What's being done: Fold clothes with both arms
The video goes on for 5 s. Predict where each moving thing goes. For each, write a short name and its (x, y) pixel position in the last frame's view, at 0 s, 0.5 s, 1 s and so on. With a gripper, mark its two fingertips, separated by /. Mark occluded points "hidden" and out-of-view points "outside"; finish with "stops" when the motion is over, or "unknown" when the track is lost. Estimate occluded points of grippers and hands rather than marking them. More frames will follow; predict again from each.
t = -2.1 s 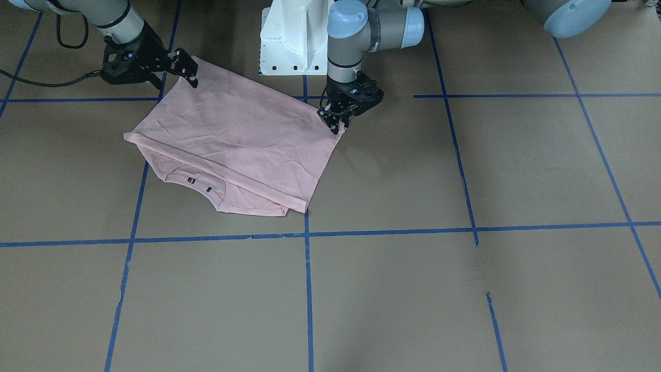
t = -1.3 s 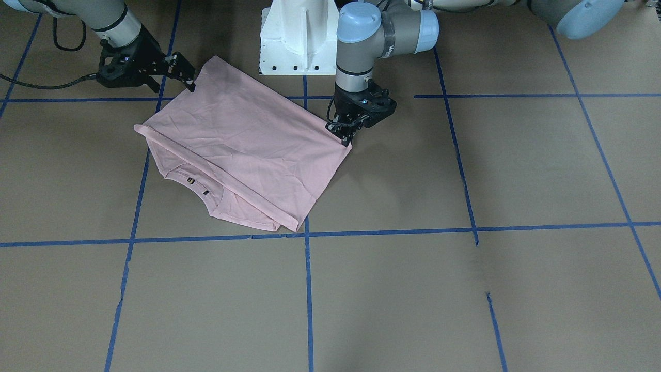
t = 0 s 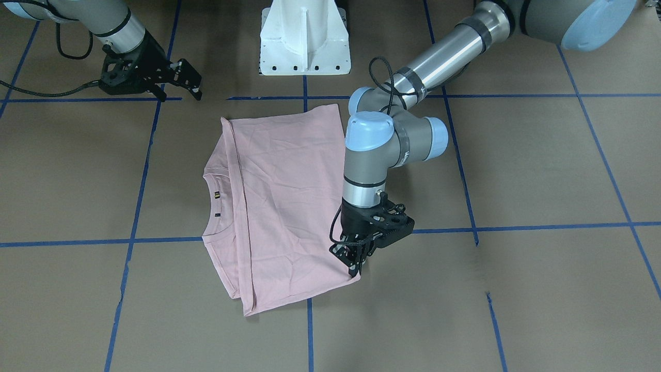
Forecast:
pink t-shirt: (281, 209) (285, 213) (290, 218) (294, 223) stops
robot's left gripper: (355, 274)/(354, 274) (357, 300)/(356, 300) (363, 296)/(340, 304) (372, 259)/(339, 271) (389, 178)/(361, 191) (366, 122)/(343, 137) (360, 116)/(337, 131) (355, 117)/(336, 130) (345, 123)/(342, 124) stops
robot's right gripper: (200, 98)/(167, 100) (204, 100)/(171, 102) (210, 108)/(177, 110) (207, 118)/(174, 120) (208, 120)/(174, 121) (207, 122)/(174, 123) (206, 123)/(172, 124) (205, 123)/(171, 124) (204, 124)/(170, 125) (210, 137)/(177, 134) (238, 137)/(208, 128)

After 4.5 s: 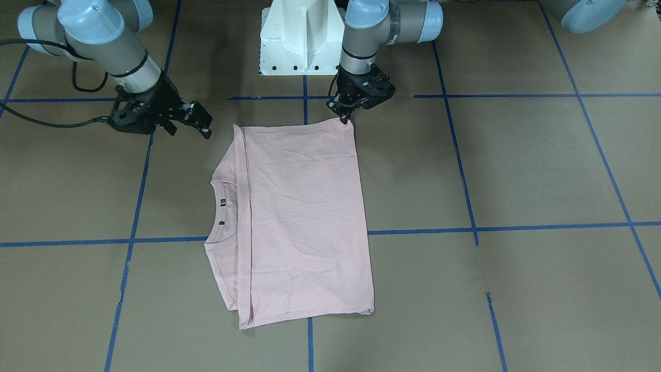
pink t-shirt: (294, 223) (294, 223) (294, 223) (294, 223) (294, 223) (294, 223) (294, 222) (292, 217) (291, 205) (290, 192) (291, 184)
robot's left gripper: (344, 123)/(344, 123) (347, 125)/(346, 125) (346, 124)/(345, 125) (345, 124)/(345, 124) (345, 123)/(344, 123) (345, 123)/(344, 123) (344, 123)/(344, 123) (343, 123)/(343, 123) (343, 118)/(343, 118) (341, 97)/(341, 97) (342, 74)/(341, 74)
robot's right gripper: (209, 137)/(177, 134) (238, 137)/(208, 128) (256, 139)/(226, 129) (253, 143)/(224, 132) (252, 145)/(224, 134) (250, 144)/(230, 137) (251, 143)/(234, 137) (246, 141)/(242, 140) (248, 138)/(246, 138) (257, 114)/(255, 113) (257, 97)/(255, 97)

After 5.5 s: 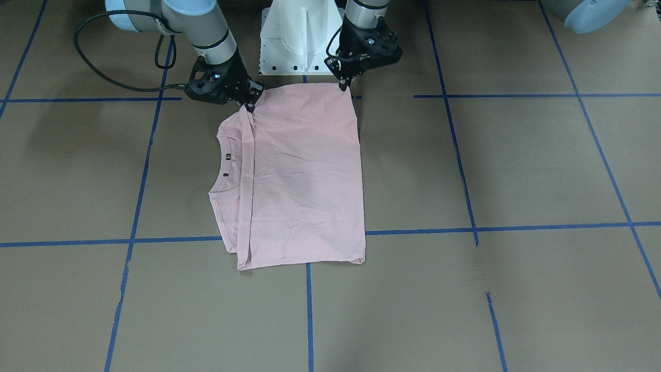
pink t-shirt: (292, 178) (292, 195) (295, 207) (299, 215) (303, 223) stops
robot's left gripper: (343, 90)/(343, 91) (345, 134)/(345, 135) (347, 170)/(346, 171) (369, 246)/(368, 247) (397, 256)/(374, 269) (439, 252)/(405, 266) (576, 227)/(530, 230) outside/(647, 193) outside outside outside
robot's right gripper: (252, 112)/(250, 111) (251, 145)/(249, 145) (250, 181)/(248, 181) (252, 248)/(238, 241) (224, 290)/(191, 273) (159, 314)/(119, 298) outside outside outside outside outside

